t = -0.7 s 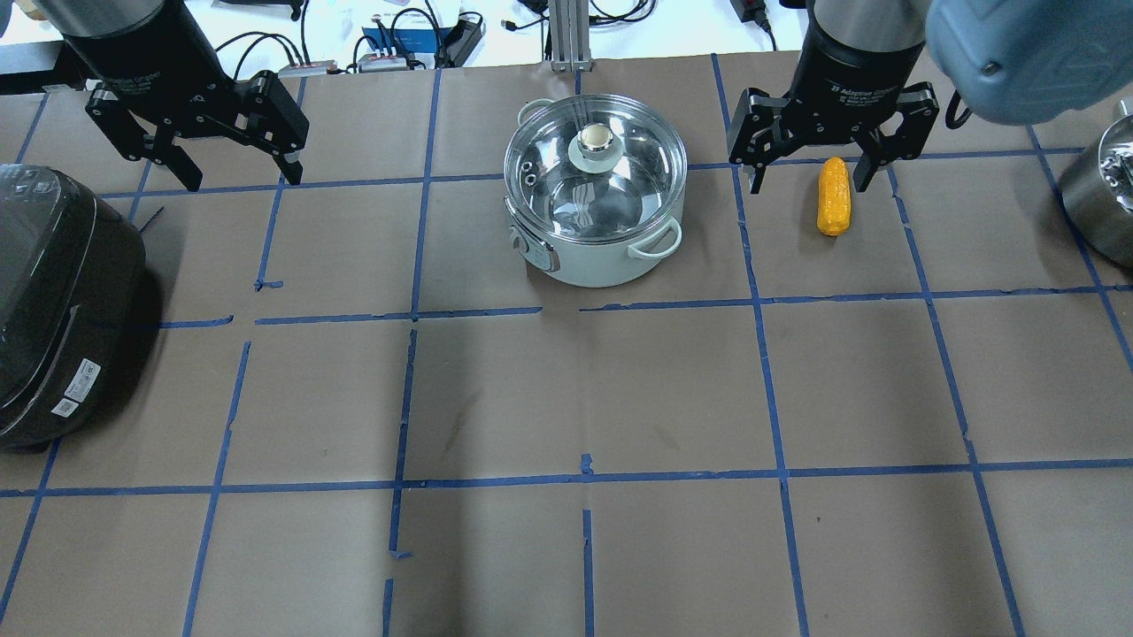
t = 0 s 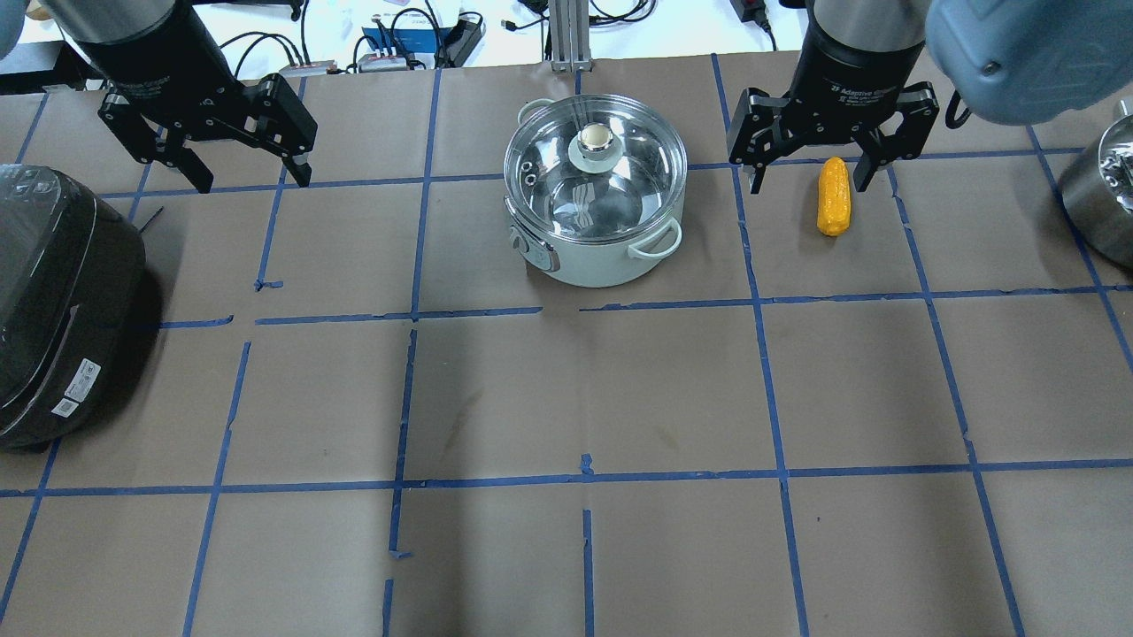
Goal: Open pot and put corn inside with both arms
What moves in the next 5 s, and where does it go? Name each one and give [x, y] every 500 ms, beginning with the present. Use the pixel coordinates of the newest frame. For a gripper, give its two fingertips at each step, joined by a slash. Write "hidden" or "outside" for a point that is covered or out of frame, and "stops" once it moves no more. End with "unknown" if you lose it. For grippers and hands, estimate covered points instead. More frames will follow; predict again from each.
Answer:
glass pot lid: [595, 168] [595, 168] [595, 168] [595, 168] [595, 168] [598, 168] [603, 168] [605, 168] [465, 163] [361, 168] [354, 201]
yellow corn cob: [834, 196] [834, 196] [834, 196] [834, 196] [834, 196] [835, 195] [836, 192] [836, 189] [744, 144] [668, 121] [632, 158]
robot's left gripper: [213, 187]/[304, 180] [221, 182]/[310, 176] [304, 132]/[383, 123] [451, 110]/[523, 96] [540, 129]/[608, 112] [567, 148]/[632, 131] [582, 153]/[627, 140] [560, 137]/[599, 126] [416, 106]/[456, 101] [320, 159]/[357, 156] [319, 199]/[351, 196]
robot's right gripper: [758, 184]/[854, 183] [814, 137]/[910, 141] [856, 105]/[944, 111] [838, 143]/[905, 149] [818, 181]/[875, 187] [815, 192]/[847, 195] [820, 190]/[845, 192] [816, 161]/[842, 162] [750, 121]/[779, 121] [640, 120]/[669, 118] [608, 160]/[634, 157]

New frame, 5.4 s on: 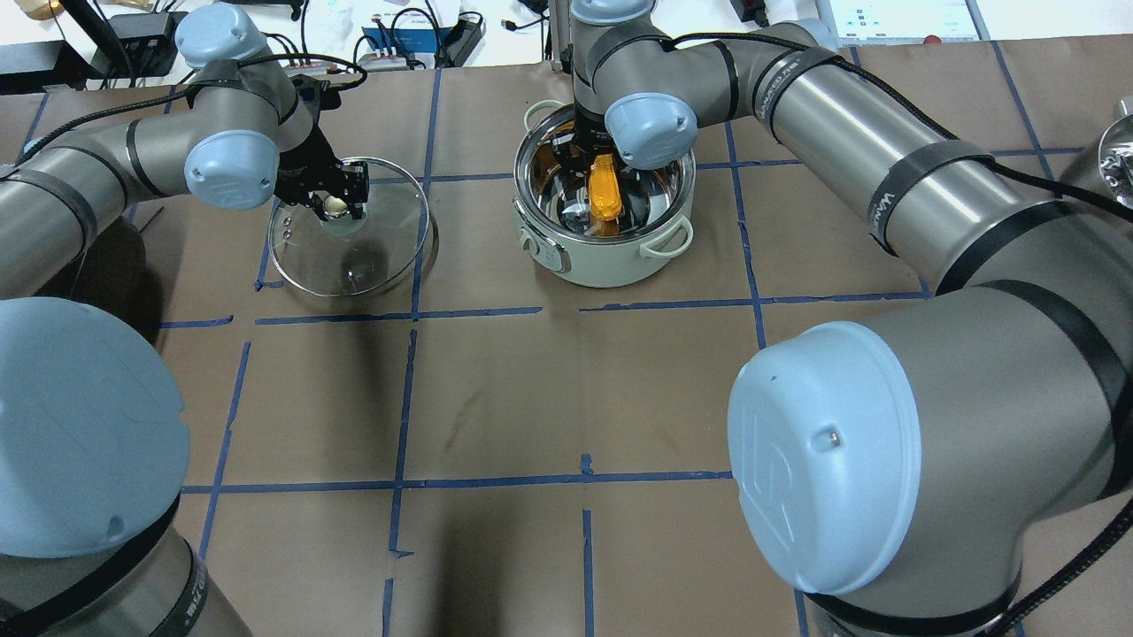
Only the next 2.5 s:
robot's left gripper: [324, 214]/[356, 212] [319, 228]/[351, 227] [279, 209]/[343, 205] [207, 202]/[291, 201] [236, 189]/[321, 189] [237, 186]/[322, 187]
robot's right gripper: [592, 180]/[618, 177] [576, 178]/[619, 171] [608, 135]/[677, 127] [727, 139]/[810, 135] [743, 167]/[828, 164] [745, 151]/[831, 152]

